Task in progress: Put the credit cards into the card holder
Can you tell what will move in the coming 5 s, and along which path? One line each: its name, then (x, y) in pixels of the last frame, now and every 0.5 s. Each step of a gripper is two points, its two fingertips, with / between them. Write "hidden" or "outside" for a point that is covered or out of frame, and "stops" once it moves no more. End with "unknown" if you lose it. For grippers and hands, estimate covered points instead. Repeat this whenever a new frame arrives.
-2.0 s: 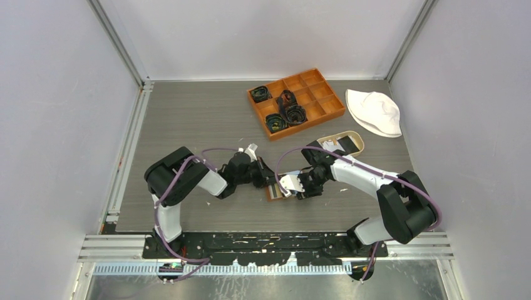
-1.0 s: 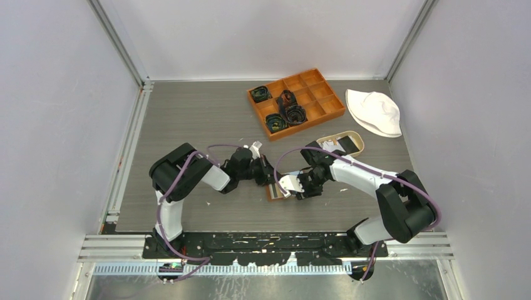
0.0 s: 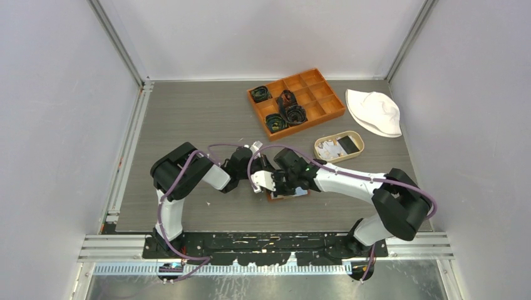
robot's left gripper: (284, 180)/(285, 179) (284, 180)/(286, 179) (284, 180)/(286, 178) (283, 179)/(285, 177) (281, 179)/(284, 177) (281, 179)/(284, 177) (278, 177)/(281, 175) (266, 161)/(270, 161) (255, 180)/(264, 181) (275, 192)/(280, 193) (283, 186)/(286, 186)
robot's right gripper: (276, 191)/(276, 190) (279, 187)/(279, 186) (284, 183)/(284, 183) (287, 183)/(287, 182) (281, 188)/(281, 188) (285, 187)/(285, 187) (290, 181)/(290, 179) (288, 171)/(291, 167) (293, 176)/(297, 173) (295, 178)/(299, 176) (296, 179)/(301, 176)

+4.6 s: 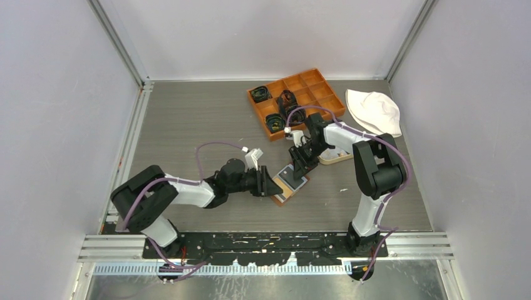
robot's left gripper: (278, 190)/(282, 190) (282, 187)/(286, 187) (281, 185)/(284, 186) (279, 184)/(284, 184) (274, 185)/(281, 185) (273, 185)/(280, 184) (270, 185)/(277, 184) (266, 186)/(273, 185) (260, 183)/(266, 183) (254, 185)/(262, 185) (252, 186)/(259, 186)
robot's right gripper: (295, 178)/(299, 176) (296, 179)/(300, 176) (293, 178)/(296, 177) (290, 178)/(293, 178) (287, 179)/(290, 179) (285, 179)/(288, 179) (279, 184)/(281, 184) (277, 187)/(279, 187) (280, 187)/(283, 185) (288, 207)/(285, 186) (281, 202)/(277, 181)

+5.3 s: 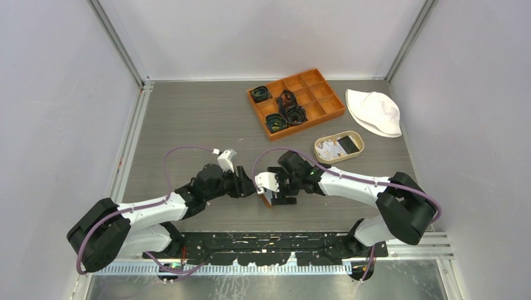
white card with black stripe: (334, 148) (334, 148) (334, 148) hidden (334, 148) (334, 148) (334, 148) (334, 147) (336, 145) (337, 143) (331, 136)
robot's left gripper: (252, 186)/(259, 186) (253, 187)/(259, 187) (266, 181)/(268, 181) (283, 178)/(286, 178) (275, 150)/(286, 155) (243, 157)/(253, 158) (233, 166)/(242, 169) (232, 171)/(240, 173) (237, 172)/(244, 173) (239, 174)/(244, 175) (243, 169)/(248, 169)
robot's right gripper: (281, 199)/(278, 179) (281, 197)/(280, 178) (283, 193)/(283, 175) (300, 168)/(307, 150) (329, 132)/(345, 129) (332, 143)/(339, 145) (337, 145)/(343, 148) (335, 148)/(337, 149) (339, 142)/(339, 142) (346, 139)/(346, 139) (349, 134)/(349, 134)

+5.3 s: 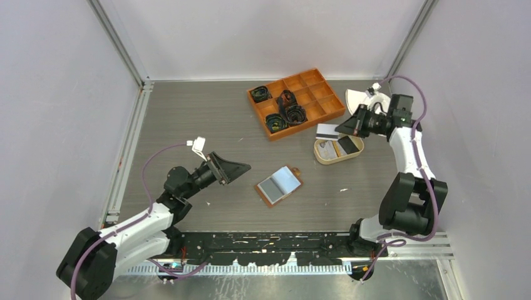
white card with black stripe: (328, 132) (299, 124) (283, 127) (278, 130) (267, 156) (263, 186) (265, 196) (268, 198) (274, 199) (276, 200) (277, 196)
robot's left gripper: (247, 165)/(250, 165) (265, 152)/(269, 152) (277, 138)/(281, 137) (277, 131)/(277, 131) (264, 155)/(265, 156) (258, 190)/(258, 190) (261, 197)/(261, 198) (264, 199)/(264, 200) (273, 201)/(273, 201) stops
robot's right gripper: (336, 129)/(336, 129) (310, 122)/(310, 122) (294, 125)/(294, 125) (289, 128)/(289, 128) (291, 153)/(295, 142) (304, 191)/(300, 168) (304, 198)/(297, 179) (301, 202)/(294, 186) (286, 199)/(282, 188) (282, 198)/(280, 193) (280, 194)/(280, 194)

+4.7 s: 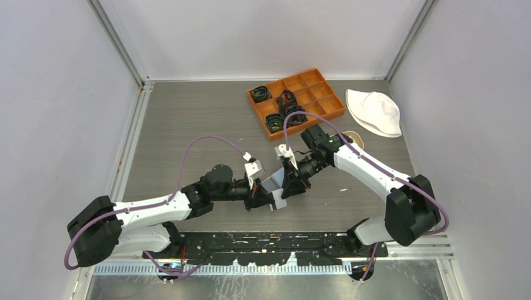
white card with black stripe: (276, 200) (278, 194) (281, 189) (284, 185) (286, 181) (286, 184) (286, 185) stops
robot's left gripper: (275, 200)/(275, 200) (266, 189)/(272, 197) (249, 193)/(257, 195) (253, 197)/(261, 197) (259, 195)/(265, 194) stops
robot's right gripper: (281, 197)/(280, 194) (280, 188)/(280, 188) (287, 175)/(287, 175) (288, 174)/(288, 174) (288, 177)/(289, 177) (288, 178)/(288, 178) (288, 179)/(288, 179) (289, 181)/(289, 181) stops

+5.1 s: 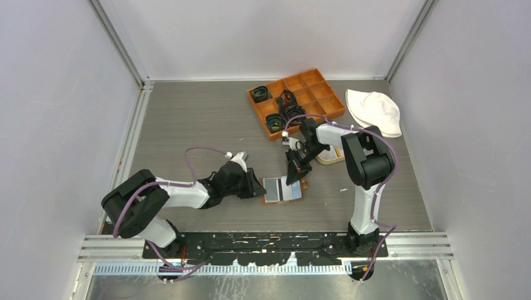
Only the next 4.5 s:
robot's left gripper: (261, 192)/(265, 191) (262, 192)/(266, 191) (262, 192)/(266, 191) (262, 192)/(267, 191) (263, 192)/(268, 191) (256, 185)/(262, 185) (283, 191)/(285, 192) (293, 191)/(295, 192) (286, 190)/(289, 191) (280, 188)/(284, 190)

